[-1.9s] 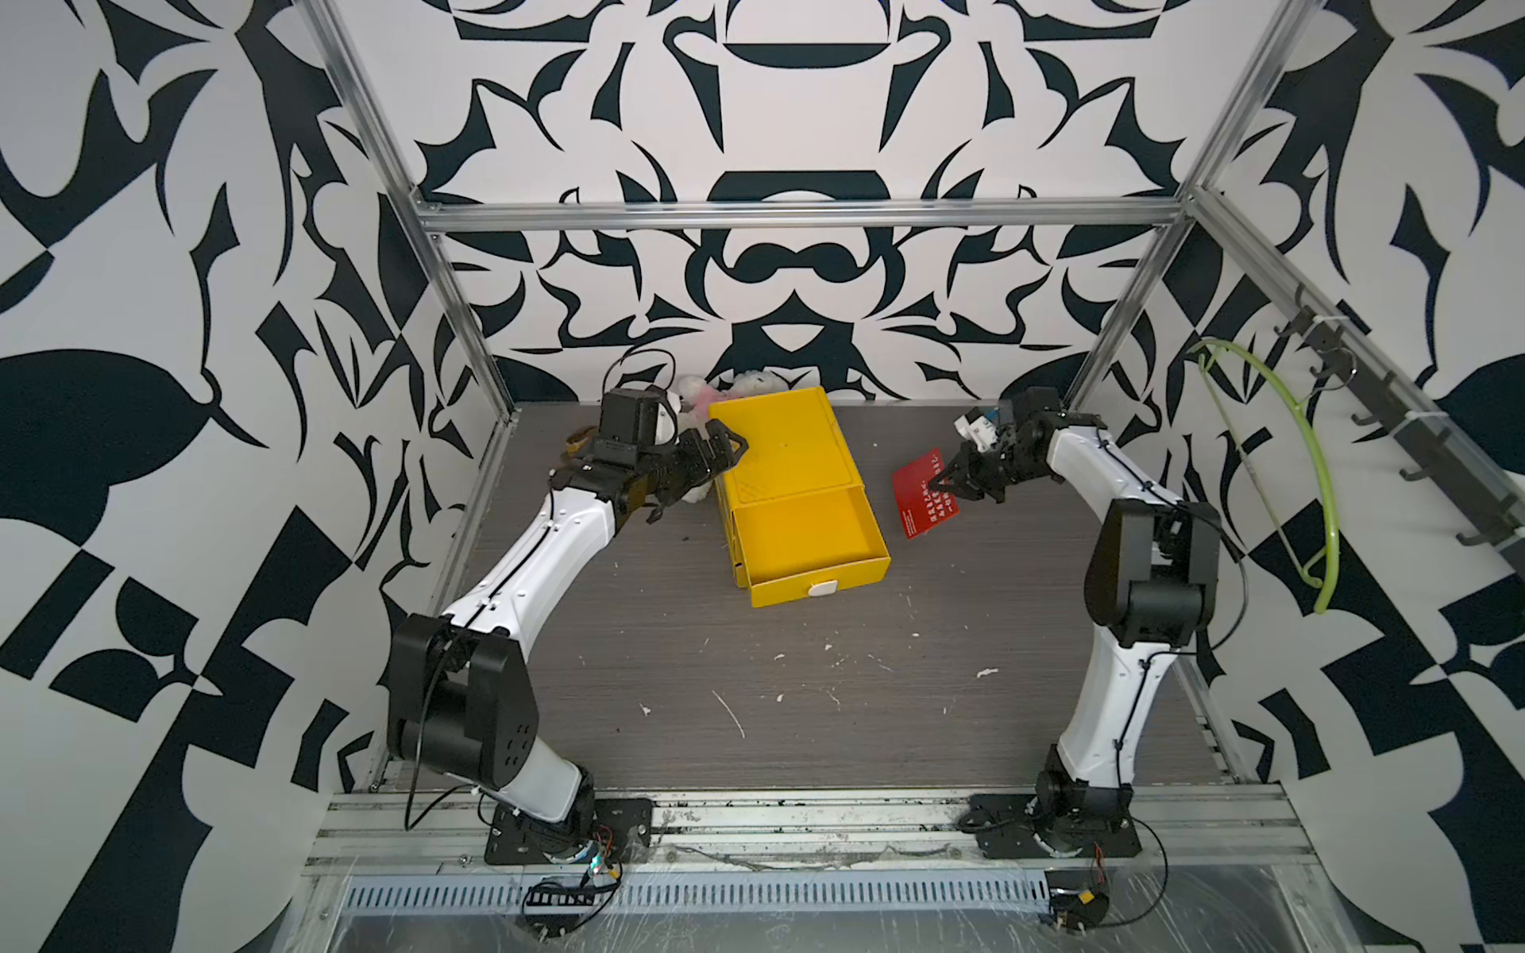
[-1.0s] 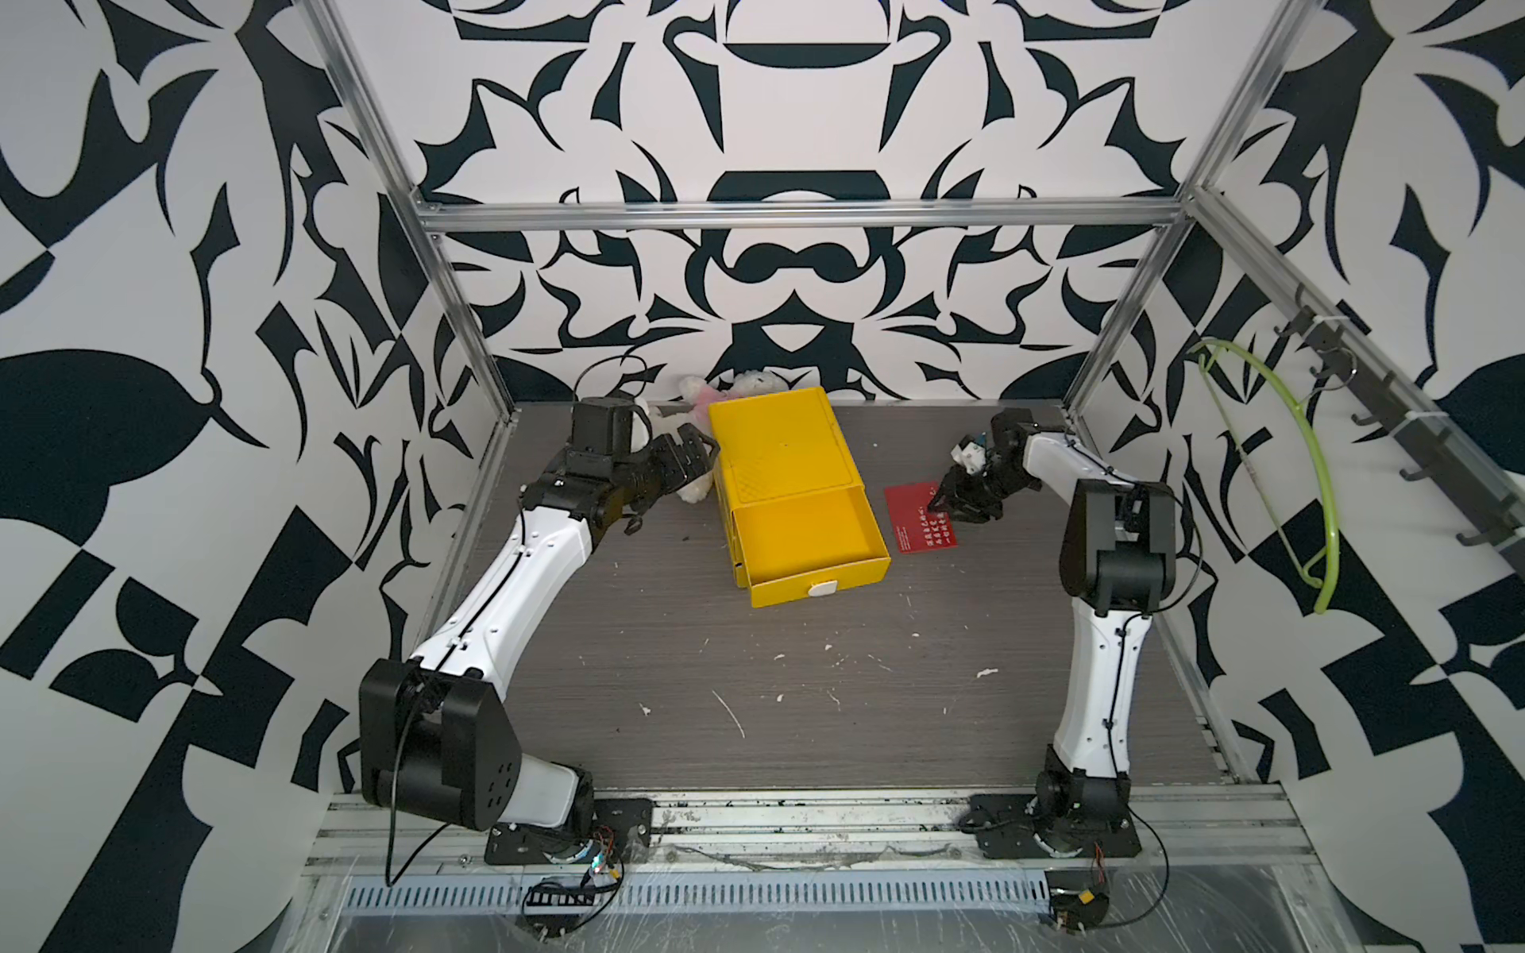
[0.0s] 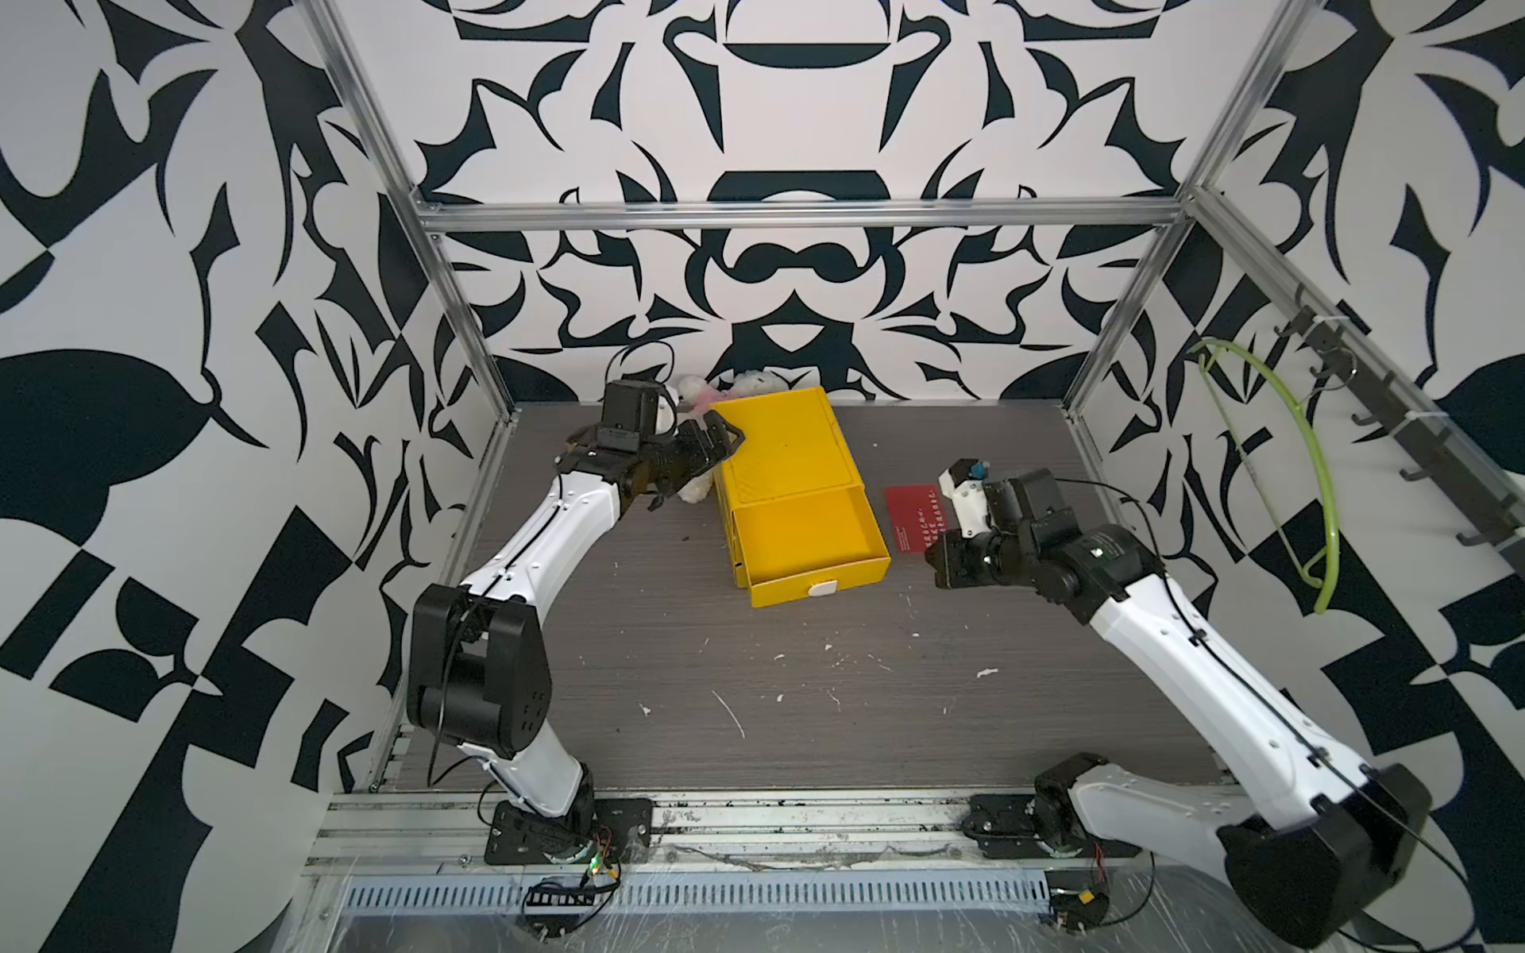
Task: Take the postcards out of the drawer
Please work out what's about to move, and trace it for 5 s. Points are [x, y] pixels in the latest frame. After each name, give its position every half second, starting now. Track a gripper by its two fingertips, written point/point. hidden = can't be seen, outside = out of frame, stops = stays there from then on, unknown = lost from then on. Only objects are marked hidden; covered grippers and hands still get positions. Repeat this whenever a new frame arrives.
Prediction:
yellow drawer with white handle: [808, 543] [808, 543] [806, 536] [801, 515] [794, 488] [789, 469] stops
robot's right gripper: [929, 555]/[931, 554] [841, 606]/[843, 605] [819, 594]/[821, 593] [809, 563]/[812, 563] [793, 533]/[796, 532] [787, 525]/[789, 524] [831, 548]/[838, 548] [814, 547]/[831, 556] [800, 544]/[815, 557] [793, 534]/[801, 550] [793, 533]/[799, 548]

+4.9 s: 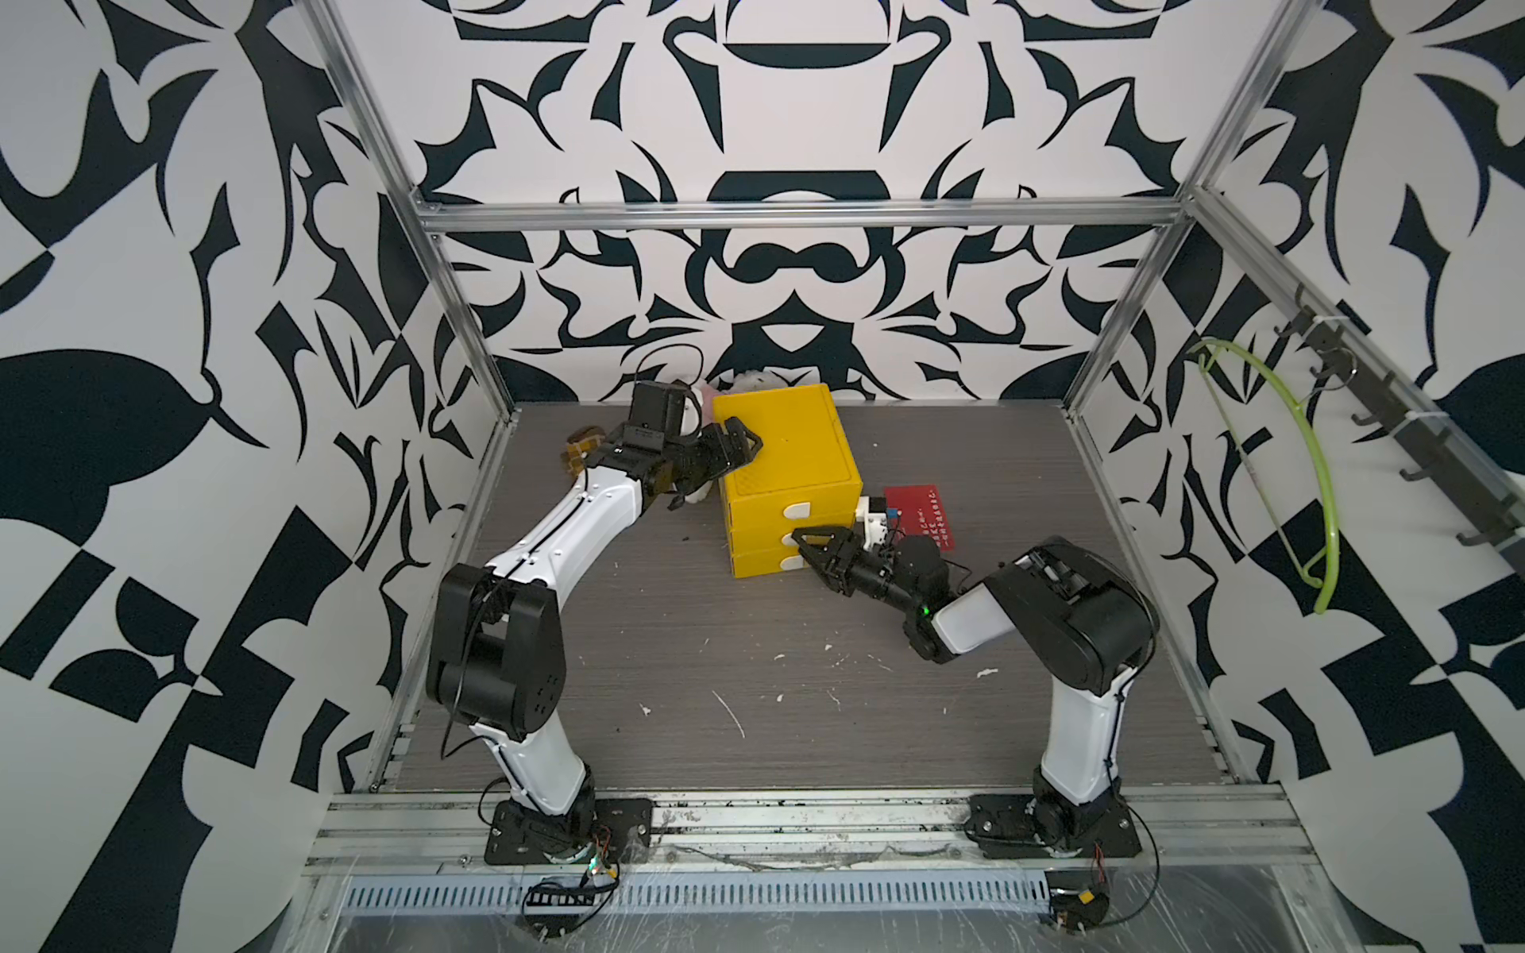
beige postcard: hidden hidden hidden hidden hidden [767, 503] [772, 519] [779, 546] [782, 560] stops
yellow drawer with white handle: [786, 493] [786, 493] [786, 493] [786, 491] [786, 488] [788, 499] [792, 524] [798, 553] [801, 569] stops
robot's right gripper: [793, 534]/[799, 549] [794, 528]/[799, 542] [796, 532]/[800, 543] [795, 525]/[797, 540] [795, 522]/[795, 536] [795, 532]/[795, 546] [806, 566]/[806, 579] [801, 589]/[805, 601] [805, 611]/[811, 624] [828, 611]/[850, 628] [810, 553]/[847, 555]

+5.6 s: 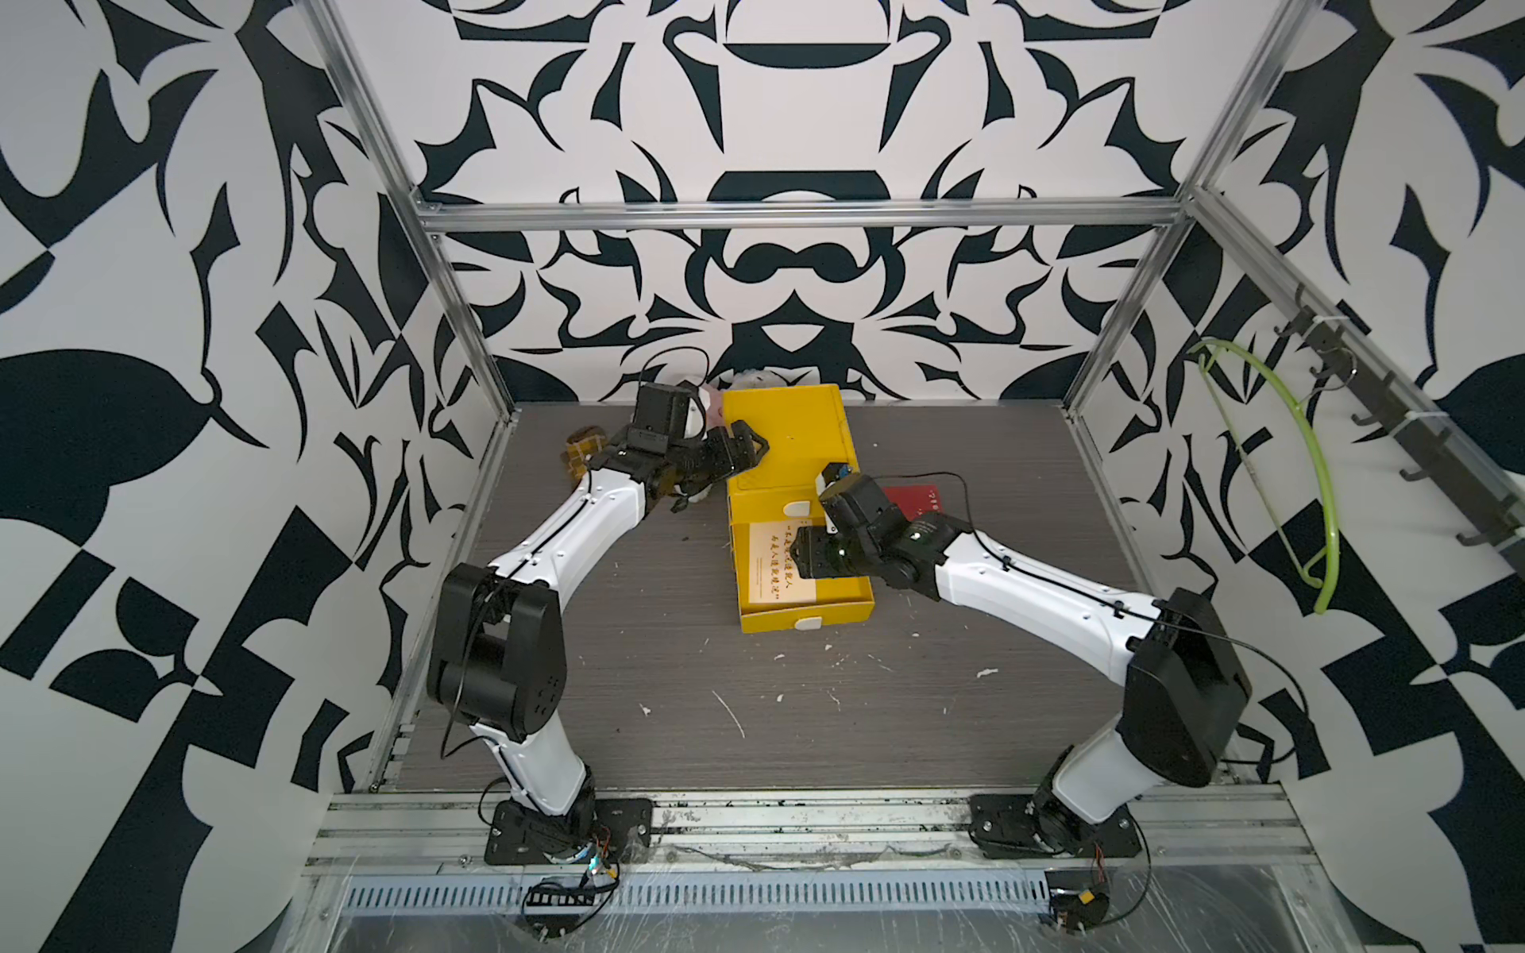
robot's right gripper: [793, 551]/[828, 549] [788, 537]/[821, 537] [797, 560]/[821, 560] [796, 578]/[820, 577] [776, 573]/[807, 574] [763, 563]/[787, 568] [777, 561]/[797, 567] [774, 558]/[792, 565] [771, 554]/[797, 558] [769, 550]/[801, 552] [777, 546]/[808, 547]

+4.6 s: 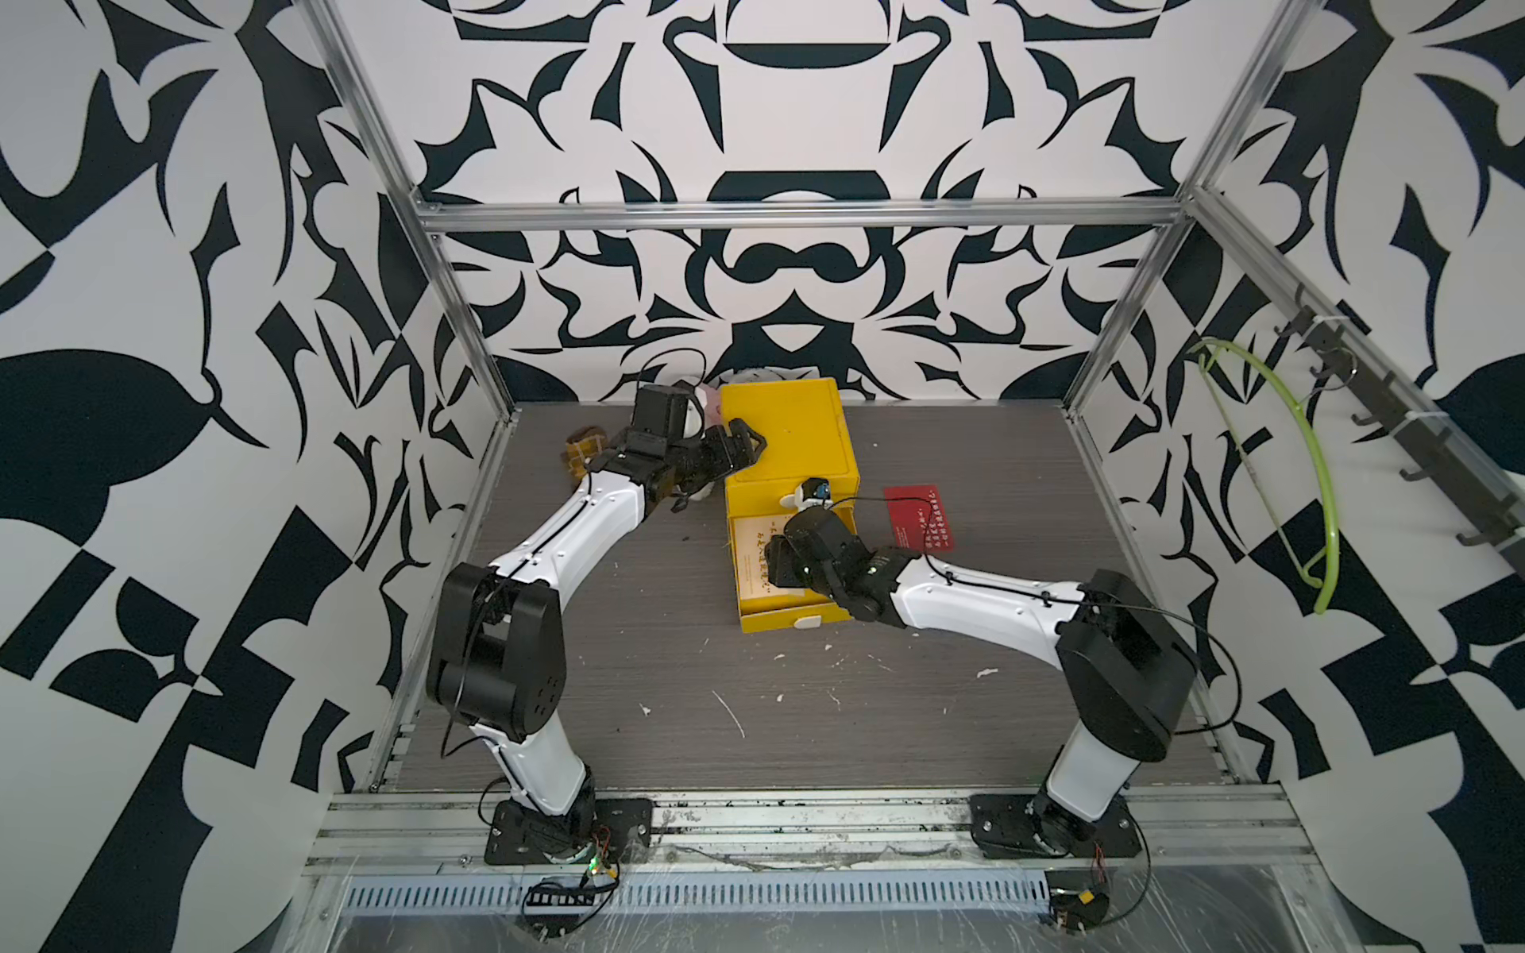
beige postcard: [767, 558] [767, 555] [766, 551] [756, 543] [761, 542] [782, 533] [790, 535] [795, 540] [804, 520] [806, 502] [807, 486]
robot's left gripper: [724, 465]/[766, 444] [724, 466]/[766, 444] [723, 464]/[764, 443] [718, 463]/[760, 441] [718, 463]/[760, 441] [718, 463]/[760, 441] [707, 465]/[755, 444] [706, 470]/[742, 460] [751, 484]/[773, 467] [782, 470]/[787, 466] [787, 466]/[788, 465]
robot's right gripper: [768, 549]/[800, 550] [779, 548]/[810, 549] [775, 549]/[807, 552] [755, 544]/[777, 548] [764, 546]/[771, 547] [785, 533]/[791, 536] [795, 537]/[800, 542] [798, 540]/[802, 545] [824, 516]/[829, 518] [812, 514]/[817, 515] [816, 500]/[840, 501]

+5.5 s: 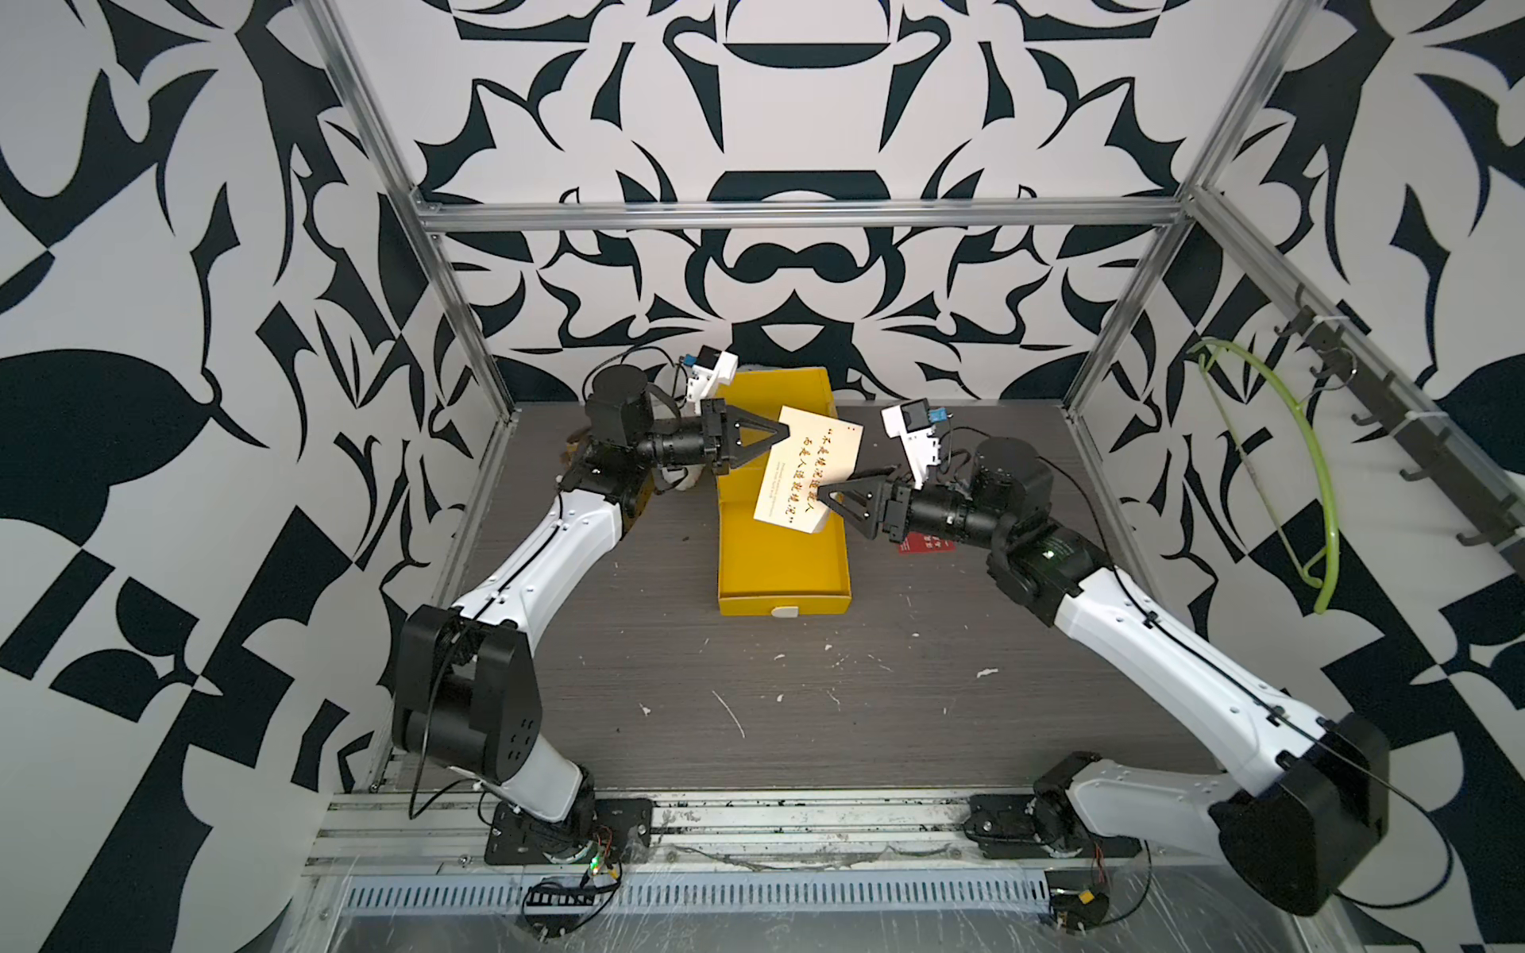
beige postcard: [808, 469] [801, 468] [795, 467] [792, 466] [791, 465] [858, 469] [924, 473] [978, 482] [981, 510] [984, 538] [984, 527]
robot's left gripper: [786, 432]/[787, 431] [783, 431]/[783, 430] [779, 432]/[779, 431] [772, 425]/[773, 424] [775, 437]/[780, 431] [744, 447]/[773, 429] [719, 439]/[759, 429] [714, 455]/[757, 444] stops
robot's right gripper: [820, 491]/[835, 481] [817, 493]/[824, 480] [808, 486]/[810, 482] [802, 482]/[805, 482] [803, 484]/[804, 484] [851, 467]/[852, 467] [948, 483]/[950, 483] [993, 495]/[995, 495] [981, 536]/[983, 537] [1001, 551]/[1002, 552] [1011, 531]/[1013, 532]

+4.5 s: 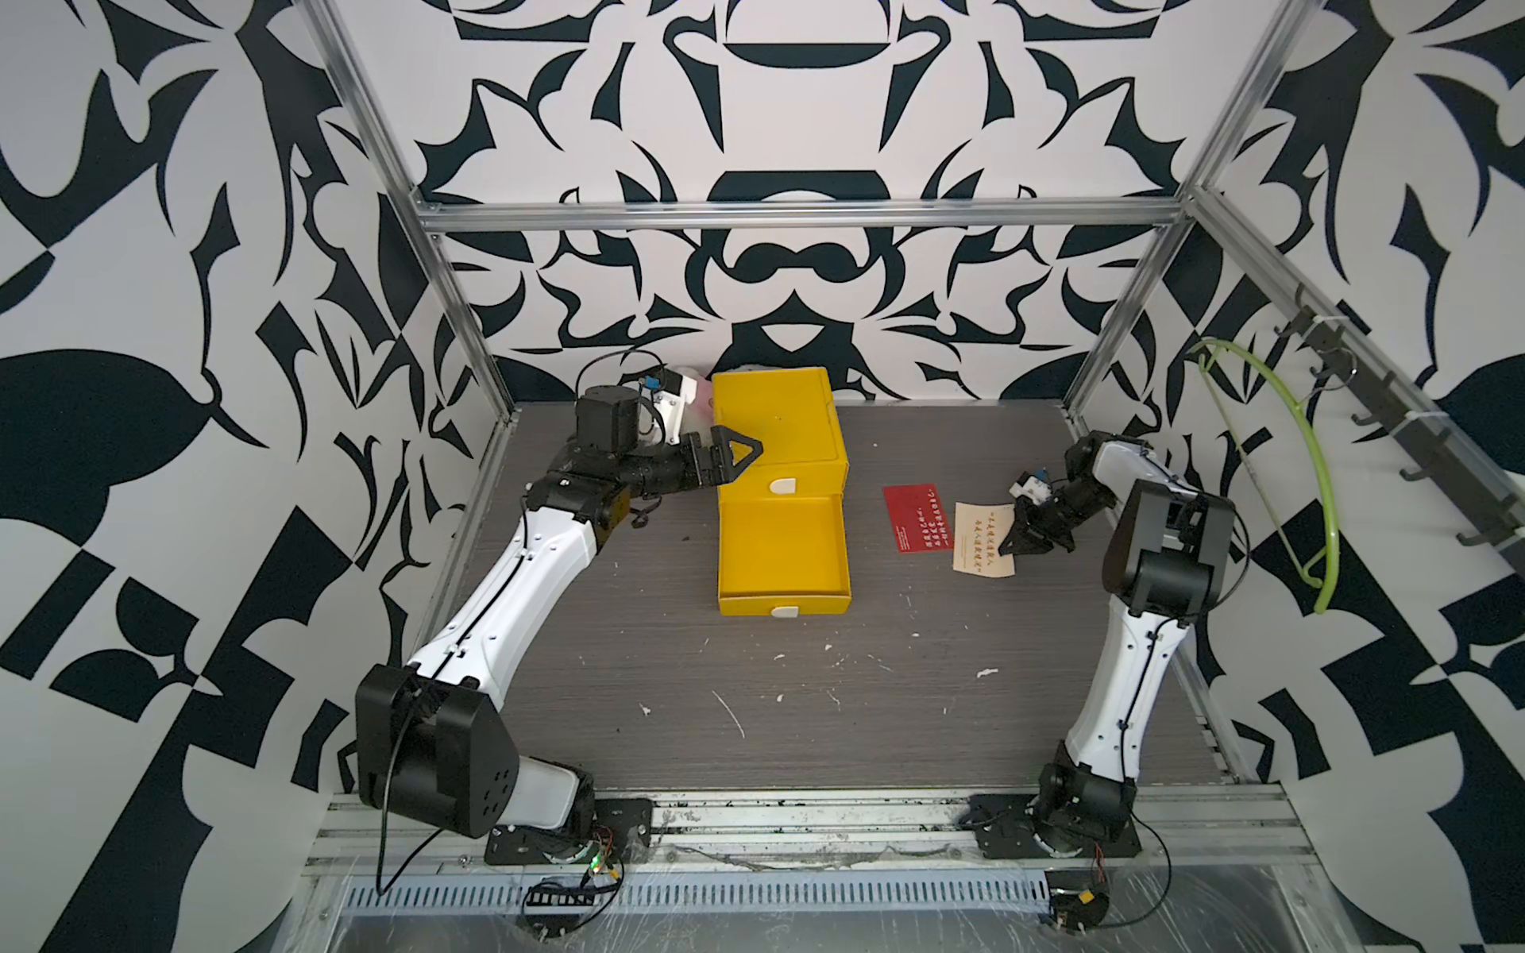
yellow drawer with white handle: [784, 558] [784, 558] [784, 558] [784, 558] [784, 558] [784, 558] [784, 558] [783, 554] [783, 536] [782, 504] [779, 484]
robot's left gripper: [719, 457]/[760, 447] [722, 458]/[762, 447] [723, 460]/[763, 448] [703, 452]/[748, 437] [677, 442]/[721, 421] [697, 436]/[737, 420] [711, 443]/[740, 431] stops
robot's right gripper: [1001, 551]/[1002, 552] [1011, 531]/[1013, 532] [1007, 523]/[1032, 526] [979, 486]/[1000, 495] [927, 528]/[942, 535] [841, 610]/[844, 609] [786, 647]/[789, 645] [783, 614]/[785, 613] [782, 594]/[784, 593] [780, 558]/[783, 556] [764, 524]/[766, 522]

